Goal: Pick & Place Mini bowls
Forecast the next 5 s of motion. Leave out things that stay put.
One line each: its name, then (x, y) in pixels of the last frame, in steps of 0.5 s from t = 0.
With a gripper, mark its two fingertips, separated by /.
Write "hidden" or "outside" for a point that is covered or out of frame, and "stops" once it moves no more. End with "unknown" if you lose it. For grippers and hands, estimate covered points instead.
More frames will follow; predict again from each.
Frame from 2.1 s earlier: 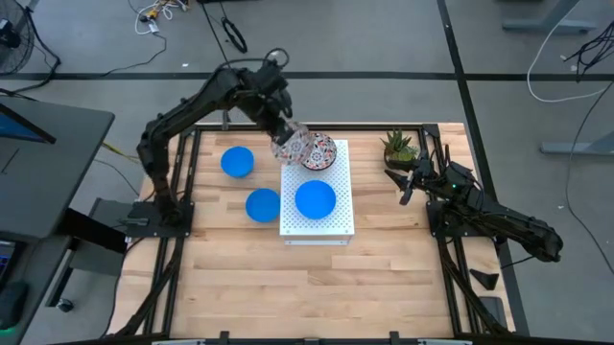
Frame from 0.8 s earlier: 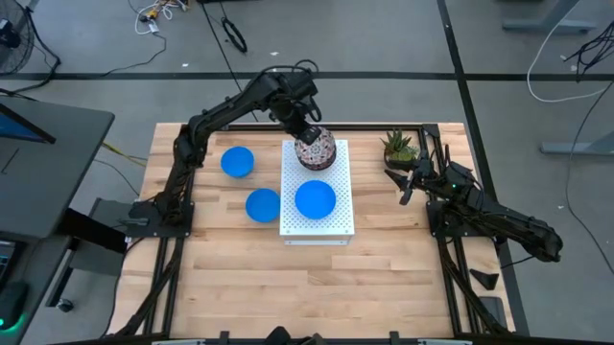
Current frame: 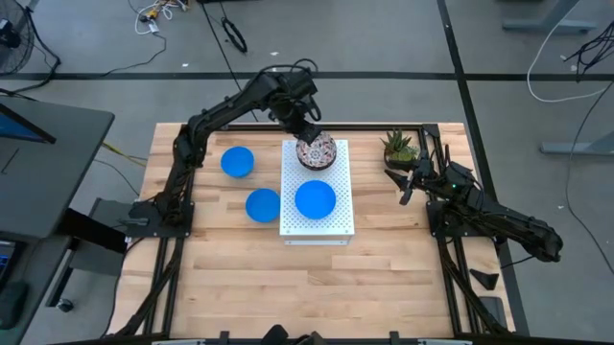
robot's left gripper: (301, 136)/(306, 139) (299, 125)/(307, 130) (289, 133)/(295, 140) (284, 137)/(290, 146) (269, 149)/(274, 158) (249, 161)/(256, 170) (243, 165)/(253, 171) (245, 166)/(256, 170) (242, 188)/(253, 191) (246, 198)/(256, 201) (244, 202)/(254, 204)

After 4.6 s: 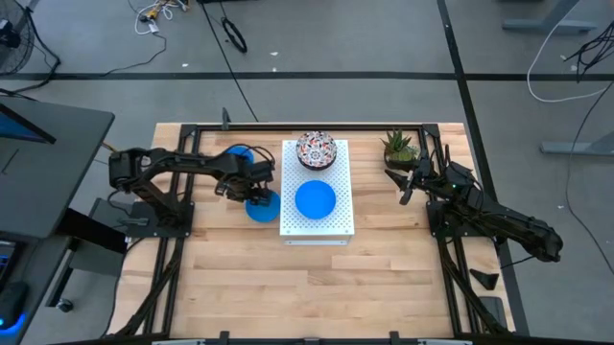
blue mini bowl: (263, 205) (263, 205) (262, 206) (250, 208) (238, 211) (237, 205) (241, 201) (246, 200) (269, 190) (286, 186) (299, 186)
robot's left gripper: (244, 200)/(254, 203) (246, 202)/(255, 203) (251, 205)/(253, 206) (239, 206)/(239, 206) (223, 209)/(223, 209) (228, 194)/(228, 194) (234, 190)/(234, 190) (237, 189)/(237, 189) (259, 179)/(259, 179) (276, 177)/(276, 177) (286, 175)/(286, 175)

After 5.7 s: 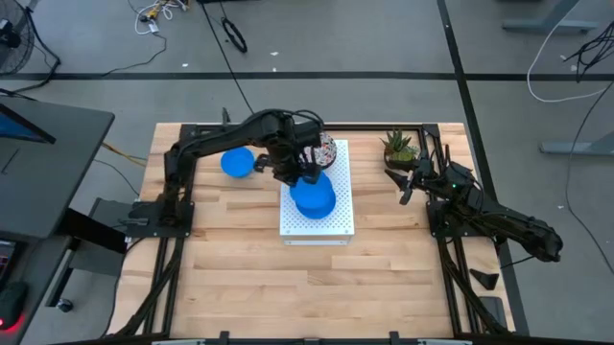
blue mini bowl: (311, 190) (319, 193) stops
robot's left gripper: (293, 185)/(293, 185) (302, 188)/(302, 188) (304, 189)/(306, 189) (301, 191)/(310, 193) (298, 183)/(306, 186) (283, 177)/(289, 182) (280, 176)/(286, 183) (269, 175)/(274, 182) (250, 174)/(256, 180) (243, 161)/(250, 168) (235, 163)/(244, 170)

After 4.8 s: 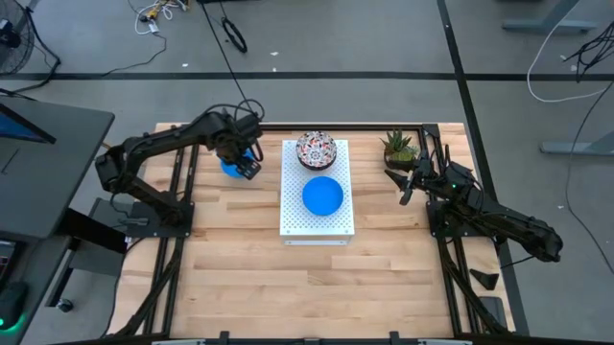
blue mini bowl: (237, 162) (237, 162) (237, 162) (236, 163) (234, 163) (230, 165) (224, 165) (223, 164) (224, 170) hidden (234, 184)
robot's left gripper: (236, 162)/(245, 169) (238, 165)/(247, 172) (242, 167)/(250, 174) (239, 172)/(247, 179) (240, 174)/(244, 177) (242, 174)/(242, 174) (236, 174)/(236, 174) (235, 175)/(235, 175) (236, 183)/(236, 183) (239, 201)/(239, 201) (257, 200)/(257, 200)

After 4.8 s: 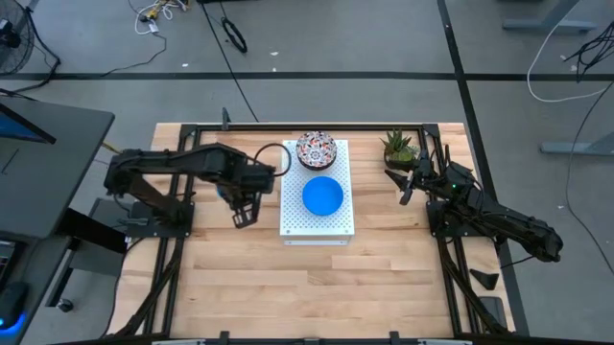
blue mini bowl: (234, 184) hidden (298, 185) (313, 184) (324, 184) (321, 187) (321, 189) (320, 192) (317, 196) stops
robot's left gripper: (244, 202)/(244, 202) (277, 201)/(277, 201) (298, 201)/(298, 201) (317, 199)/(317, 199) (320, 204)/(320, 204) (317, 208)/(317, 212) (315, 203)/(314, 214) (323, 189)/(323, 199) (312, 202)/(311, 211) (311, 193)/(311, 203) (292, 190)/(292, 201)

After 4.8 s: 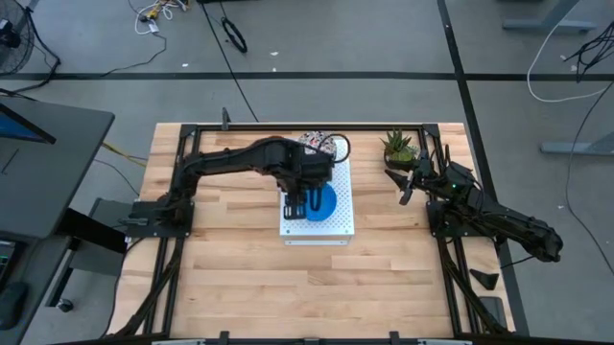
robot's left gripper: (301, 190)/(301, 200) (264, 186)/(265, 195) (242, 183)/(246, 191) (244, 185)/(249, 192) (242, 183)/(246, 190) (238, 173)/(241, 180) (234, 169)/(237, 176) stops

